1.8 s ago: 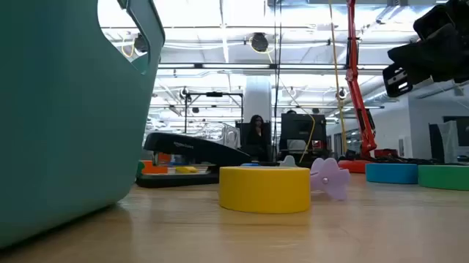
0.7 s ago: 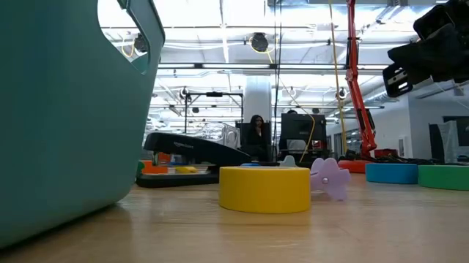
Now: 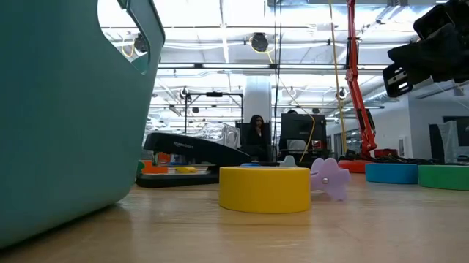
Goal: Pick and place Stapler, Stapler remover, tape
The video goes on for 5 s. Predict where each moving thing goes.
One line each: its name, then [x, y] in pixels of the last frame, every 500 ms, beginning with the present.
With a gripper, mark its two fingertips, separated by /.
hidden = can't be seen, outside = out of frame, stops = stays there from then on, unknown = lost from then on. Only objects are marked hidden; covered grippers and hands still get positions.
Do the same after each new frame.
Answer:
orange tape roll: [154, 167] [154, 167] [154, 167] [154, 167] [154, 167] [154, 167] [154, 167] [154, 167] [154, 167] [154, 167] [166, 127]
left gripper: outside outside outside outside outside [111, 40]/[97, 37] [101, 46]/[90, 42] [115, 92]/[101, 90] [135, 144]/[118, 144] [143, 162]/[134, 162] [156, 126]/[150, 125]
right gripper: [388, 53]/[414, 26] [388, 53]/[414, 26] [388, 53]/[414, 26] [374, 40]/[387, 27] [363, 32]/[365, 30] [362, 43]/[363, 40] [361, 48]/[362, 46] [359, 53]/[361, 51] [359, 59]/[360, 56] [359, 61]/[361, 58] [358, 64]/[359, 62]

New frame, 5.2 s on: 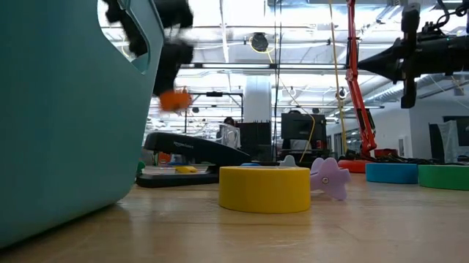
orange tape roll: [174, 101] [191, 122] [179, 137] hidden hidden hidden hidden hidden hidden hidden hidden
blue tape roll: [393, 173] [393, 173] [393, 173] [393, 173] [393, 173] [393, 173] [393, 173] [393, 173] [401, 173] [299, 79] [271, 1]
left gripper: [164, 99]/[158, 98] [184, 121]/[179, 121] [180, 140]/[173, 139] [190, 91]/[183, 95] [200, 42]/[194, 51] [203, 23]/[197, 34] [194, 24]/[189, 34] [195, 23]/[190, 34] [195, 23]/[190, 34] [207, 26]/[204, 42] outside
right gripper: [357, 66]/[358, 64] [353, 75]/[354, 72] [352, 75]/[353, 73] outside outside outside [407, 118]/[413, 115] [396, 167]/[404, 161] [407, 176]/[414, 174] [306, 82]/[303, 75] [274, 4]/[273, 0]

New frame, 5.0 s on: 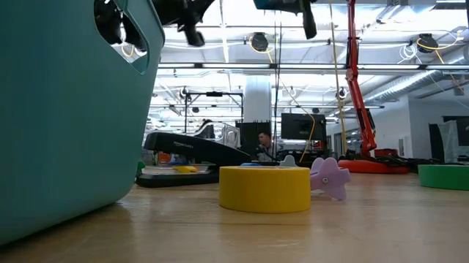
blue tape roll: [271, 1] [262, 1] [256, 2] [235, 29] [214, 55] hidden hidden hidden hidden hidden hidden
left gripper: outside outside outside outside [204, 62]/[201, 69] [192, 88]/[188, 93] [172, 132]/[167, 133] [171, 133]/[162, 133] [182, 88]/[174, 93] [174, 23]/[170, 37] [147, 80]/[121, 77]
right gripper: [274, 4]/[273, 0] [265, 1]/[265, 0] [259, 6]/[258, 0] outside outside outside outside outside outside outside outside

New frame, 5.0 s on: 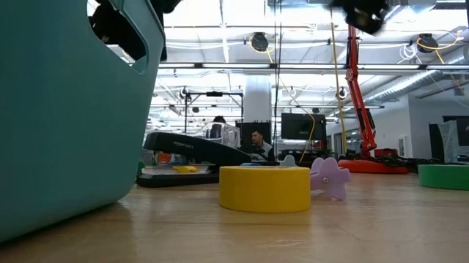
left gripper: [147, 80]/[121, 77] [125, 121]/[92, 121] [128, 152]/[92, 152] [127, 163]/[97, 163] [119, 162]/[104, 162] [109, 114]/[94, 114] [101, 120]/[85, 120] [94, 126]/[77, 126] [97, 111]/[64, 111] [86, 56]/[53, 56] [140, 111]/[108, 108]

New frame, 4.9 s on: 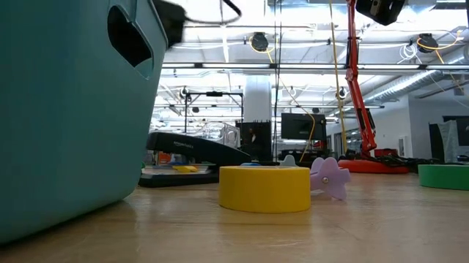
yellow staple remover: [186, 169] [186, 169] [186, 169] [186, 169] [186, 169] [186, 169] [186, 169] [183, 169] [178, 168] [162, 99] [114, 15]
left gripper: [136, 106]/[103, 102] [156, 132]/[130, 131] [177, 148]/[154, 148] [188, 153]/[165, 154] [186, 171]/[165, 173] [183, 172]/[169, 174] [182, 171]/[167, 173] [177, 171]/[164, 173] [168, 170]/[160, 172] [156, 101]/[148, 103] [102, 26]/[93, 29]

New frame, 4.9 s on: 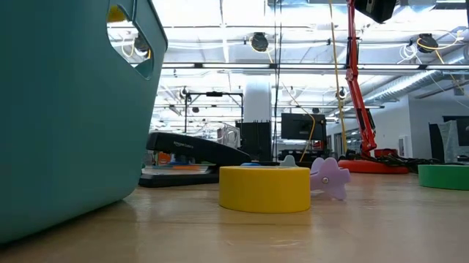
left gripper: [106, 15]/[97, 18] [84, 73]/[73, 75] [88, 121]/[75, 122] [99, 121]/[66, 122] [73, 47]/[40, 47] outside outside outside outside outside outside
right gripper: outside outside outside outside outside outside [293, 23]/[287, 0] [289, 28]/[283, 5] [285, 32]/[277, 9] stops

